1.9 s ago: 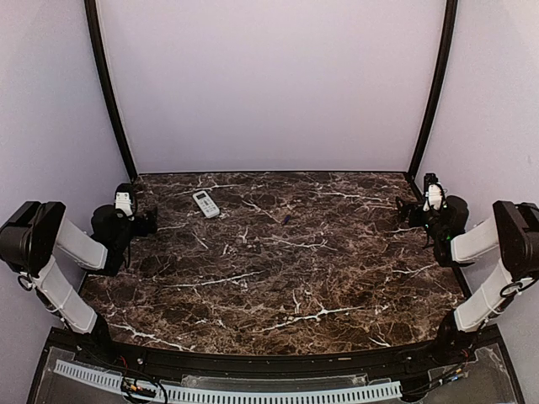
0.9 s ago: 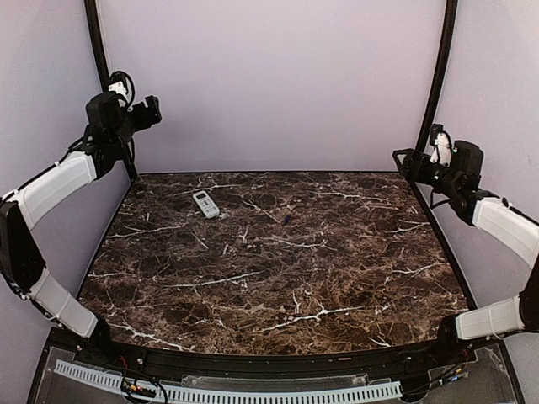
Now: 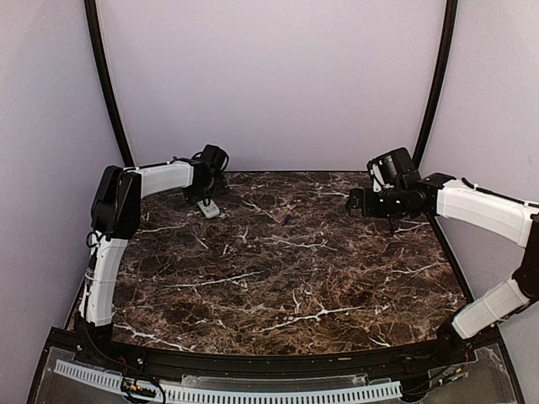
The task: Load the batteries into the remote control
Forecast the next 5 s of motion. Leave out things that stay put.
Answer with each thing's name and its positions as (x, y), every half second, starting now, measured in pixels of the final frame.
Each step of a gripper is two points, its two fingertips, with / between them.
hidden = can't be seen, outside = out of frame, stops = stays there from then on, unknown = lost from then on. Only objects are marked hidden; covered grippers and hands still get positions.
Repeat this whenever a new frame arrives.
white remote control: (205, 204) (205, 204) (205, 204) (206, 209) (241, 132) (253, 153) (256, 160) (264, 168) (278, 232) (258, 223) hidden
robot's left gripper: (193, 199)/(219, 190) (194, 210)/(214, 201) (199, 208)/(211, 202) (202, 209)/(215, 204) (241, 124)/(251, 133) (256, 147)/(256, 171) (260, 151)/(259, 175) (251, 142)/(255, 188) (195, 148)/(220, 173) (198, 205)/(214, 214) (218, 212)/(229, 216)
robot's right gripper: (347, 206)/(377, 207) (351, 207)/(382, 208) (356, 203)/(387, 204) (351, 193)/(381, 194) (343, 117)/(346, 106) (274, 155)/(263, 124) (249, 153)/(244, 133) (245, 157)/(246, 140) (259, 253)/(267, 237) (237, 228)/(247, 208) (221, 229)/(231, 209)

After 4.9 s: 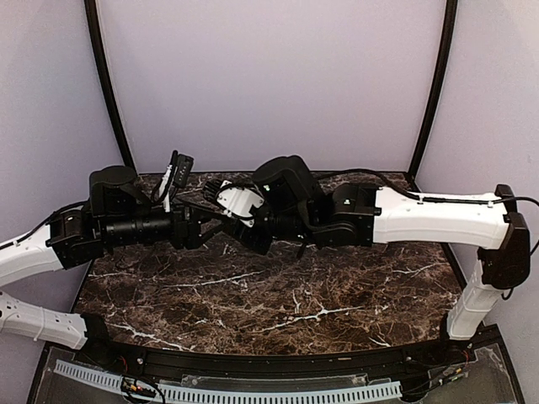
white remote control: hidden hidden hidden hidden (231, 194) (232, 194) (232, 194) (238, 203) (235, 237) (230, 237) (227, 231)
gray battery cover: hidden hidden hidden hidden (243, 199) hidden hidden hidden (250, 232) (245, 235) (241, 230)
robot's left gripper: (215, 213)/(228, 220) (218, 211)/(228, 214) (223, 214)/(228, 215) (219, 208)/(224, 210) (206, 189)/(209, 191) (210, 188)/(212, 190) (210, 187)/(212, 189) (201, 190)/(212, 206) (218, 222)/(224, 244) (220, 232)/(225, 248) (223, 240)/(225, 245)
robot's right gripper: (225, 229)/(235, 209) (216, 234)/(226, 213) (217, 225)/(228, 204) (211, 229)/(231, 190) (246, 222)/(267, 177) (238, 224)/(252, 184) (240, 210)/(248, 186) (249, 217)/(252, 191) (253, 238)/(247, 214) (250, 235)/(242, 213) (249, 228)/(241, 206)

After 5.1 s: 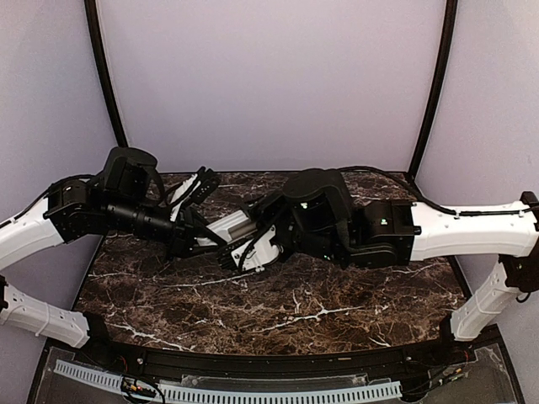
white remote control: (227, 230) (215, 198) (210, 180) (213, 168) (215, 173) (217, 177) (217, 178) stops
gray battery cover: (241, 229) (224, 198) (217, 178) (218, 166) (218, 174) (218, 180) stops
robot's left gripper: (223, 239)/(225, 244) (209, 217)/(212, 222) (207, 199)/(209, 205) (212, 188)/(213, 194) (212, 191)/(212, 198) (219, 196)/(223, 215) (232, 215)/(233, 224) (223, 209)/(224, 221) (229, 212)/(229, 223) (226, 207)/(227, 215) (217, 199)/(221, 204)
robot's right gripper: (249, 227)/(240, 206) (242, 222)/(246, 165) (246, 179)/(256, 148) (210, 177)/(214, 160) (206, 172)/(206, 165) (212, 187)/(213, 179) (214, 190)/(215, 182) (215, 194)/(216, 186) (215, 197)/(215, 188) (219, 207)/(221, 174) (226, 210)/(234, 162)

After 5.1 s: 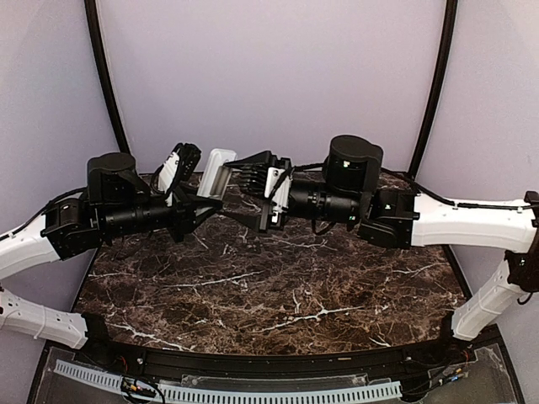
white remote control: (215, 181) (216, 182) (216, 183) (216, 185) (215, 191) (221, 203) (227, 214) (235, 220) (233, 213) (234, 227) (234, 242)
gray battery cover: (221, 181) (222, 181) (223, 182) (222, 185) (220, 189) hidden hidden (253, 282) (255, 289) stops
robot's left gripper: (216, 199)/(221, 204) (216, 199)/(221, 204) (219, 201)/(223, 206) (219, 201)/(224, 206) (215, 209)/(220, 215) (215, 219)/(220, 224) (216, 226)/(222, 232) (223, 234)/(228, 239) (225, 227)/(231, 232) (231, 245)/(234, 250) (231, 262)/(234, 266)
robot's right gripper: (217, 212)/(225, 168) (215, 211)/(222, 168) (216, 204)/(225, 162) (219, 204)/(227, 165) (219, 217)/(225, 181) (224, 230)/(230, 197) (237, 246)/(243, 215) (256, 255)/(263, 225) (263, 242)/(274, 209) (252, 262)/(243, 223) (249, 254)/(228, 229)

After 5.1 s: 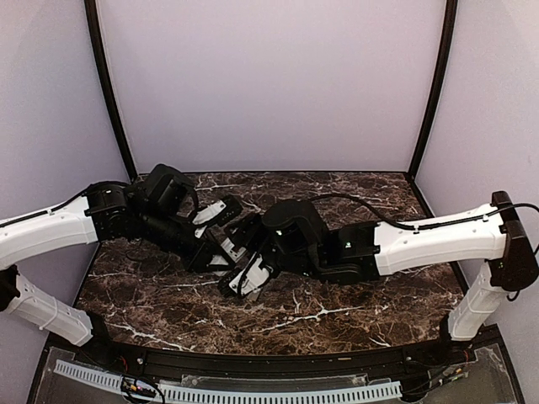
white remote control: (233, 246) (237, 251) (262, 271) (291, 300) (299, 309) stops
robot's left gripper: (231, 262)/(234, 266) (229, 263)/(232, 268) (210, 219)/(229, 241) (199, 210)/(222, 230) (198, 210)/(222, 230) (198, 210)/(222, 230) (199, 210)/(222, 230) (187, 200)/(213, 215) (181, 204)/(207, 219) (183, 204)/(209, 220) (186, 207)/(212, 223)
robot's right gripper: (246, 252)/(227, 230) (241, 248)/(229, 233) (270, 275)/(264, 255) (307, 317)/(304, 300) (304, 319)/(303, 301) (303, 316)/(301, 291) (292, 236)/(306, 210) (294, 163)/(312, 166) (277, 201)/(293, 201) (283, 200)/(297, 197) (287, 208)/(292, 206)

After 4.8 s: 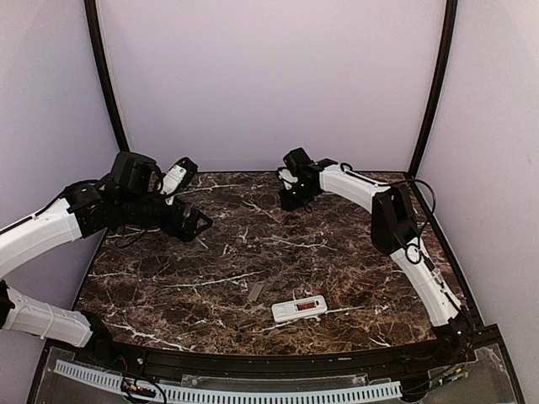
black battery: hidden (292, 210) (299, 212) (291, 270) (304, 299) (306, 305) stops
robot's right gripper: (284, 208)/(291, 205) (292, 208)/(293, 208) (297, 199)/(297, 198) (290, 270)/(290, 269) (300, 299)/(300, 298) (302, 302)/(302, 300) (303, 303)/(303, 301) (304, 305)/(303, 302) (302, 305)/(301, 299) (287, 277)/(288, 266) (278, 184)/(296, 181)

